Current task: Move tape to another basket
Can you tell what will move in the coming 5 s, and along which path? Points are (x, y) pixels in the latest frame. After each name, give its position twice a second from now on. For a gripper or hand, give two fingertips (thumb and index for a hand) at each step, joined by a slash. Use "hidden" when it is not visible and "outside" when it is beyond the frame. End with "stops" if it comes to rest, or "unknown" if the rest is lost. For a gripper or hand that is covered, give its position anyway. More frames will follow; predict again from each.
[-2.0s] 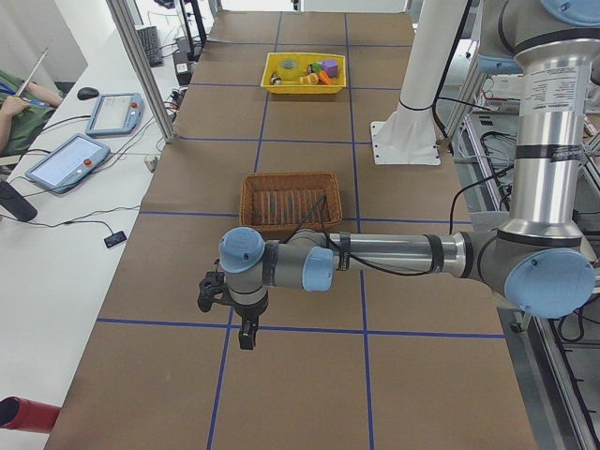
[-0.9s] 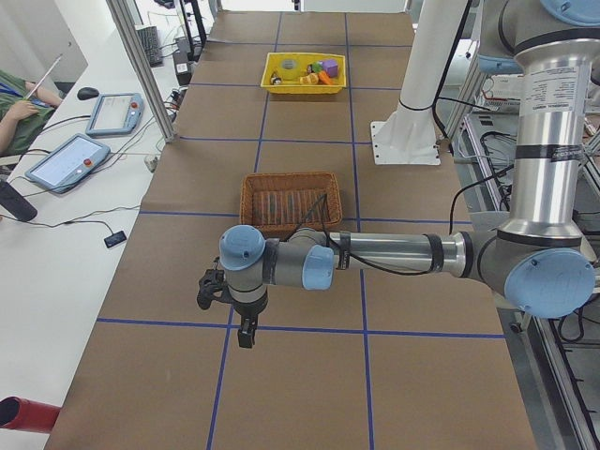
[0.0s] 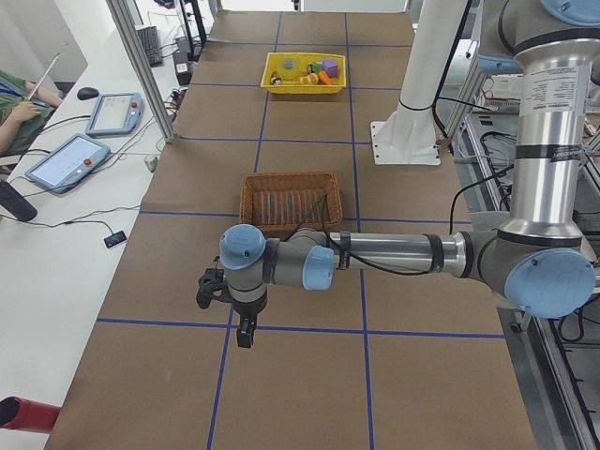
robot's left gripper: (249, 342)/(257, 308) (248, 341)/(256, 308) (245, 335)/(254, 303) (240, 328)/(251, 296) stops
robot's right gripper: (297, 11)/(294, 4) (294, 8)/(291, 0) (290, 7)/outside (286, 8)/(280, 1) (277, 22)/(269, 14) (281, 45)/(273, 38) (285, 55)/(277, 48) (287, 63)/(280, 57) (288, 64)/(281, 58) stops

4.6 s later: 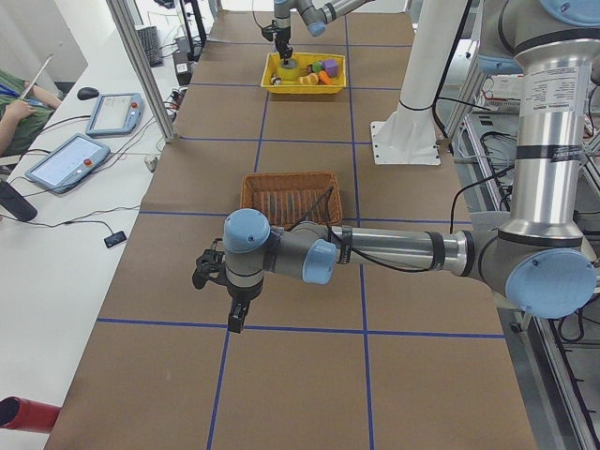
yellow tape roll: (288, 68) (282, 59) (276, 49) (273, 44) (274, 43) (281, 45) (292, 47) (302, 49) (309, 53) (314, 57) (317, 59)
human hand on the left: (24, 100)/(35, 110) (26, 101)/(36, 111) (27, 102)/(37, 112) (29, 103)/(39, 113) (32, 105)/(41, 115) (35, 107)/(44, 116) (38, 109)/(47, 116) stops
robot's left gripper: (238, 327)/(250, 295) (238, 326)/(249, 294) (231, 320)/(243, 288) (223, 284)/(232, 254) (226, 215)/(228, 185) (242, 148)/(235, 120) (269, 101)/(261, 77) (291, 76)/(284, 54) (303, 72)/(295, 50) (307, 68)/(300, 47) (310, 67)/(303, 46)
robot's right gripper: (288, 65)/(283, 61) (284, 62)/(282, 60) (277, 47)/(276, 46) (270, 42)/(269, 41) (275, 46)/(274, 47) (286, 51)/(286, 53) (296, 56)/(296, 58) (303, 57)/(303, 60) (306, 59)/(306, 62) (310, 63)/(310, 66) (314, 68)/(314, 71)

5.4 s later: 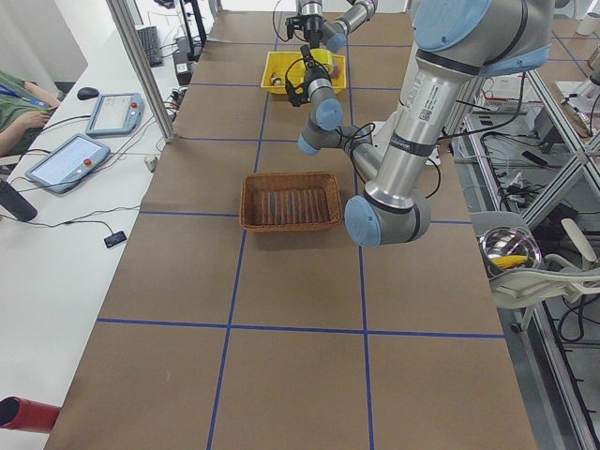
yellow tape roll: (319, 61) (317, 65) (312, 68) (287, 93) (262, 117) (269, 144) (277, 170) (284, 188) (291, 195) stops
robot's left gripper: (310, 66)/(305, 48) (310, 57)/(309, 52) (311, 59)/(310, 53) (291, 75)/(290, 69) (263, 105)/(261, 98) (258, 138)/(258, 132) (270, 165)/(271, 159) (284, 183)/(285, 178) (286, 192)/(287, 176) (280, 215)/(285, 194) (270, 264)/(280, 239)
robot's right gripper: (314, 68)/(314, 72) (311, 61)/(311, 73) (311, 58)/(311, 70) (294, 39)/(294, 50) (263, 21)/(261, 24) (260, 18)/(256, 13) (273, 20)/(269, 12) (284, 19)/(280, 11) (290, 19)/(286, 11) (290, 17)/(286, 9) (290, 14)/(287, 7)

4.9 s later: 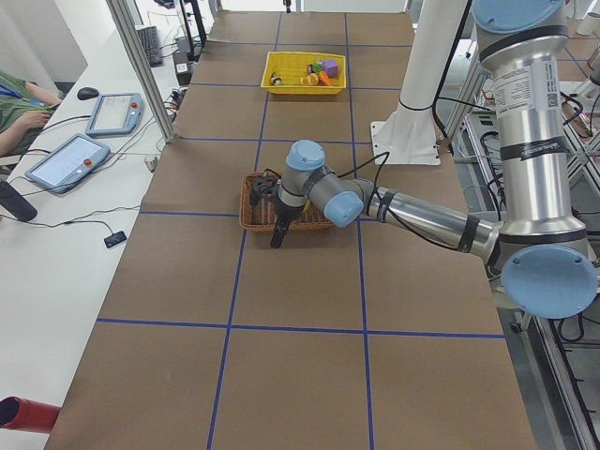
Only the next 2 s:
robot's left gripper: (274, 245)/(283, 222) (260, 305)/(270, 274) (259, 320)/(269, 287) (260, 327)/(270, 293) (261, 331)/(270, 297)

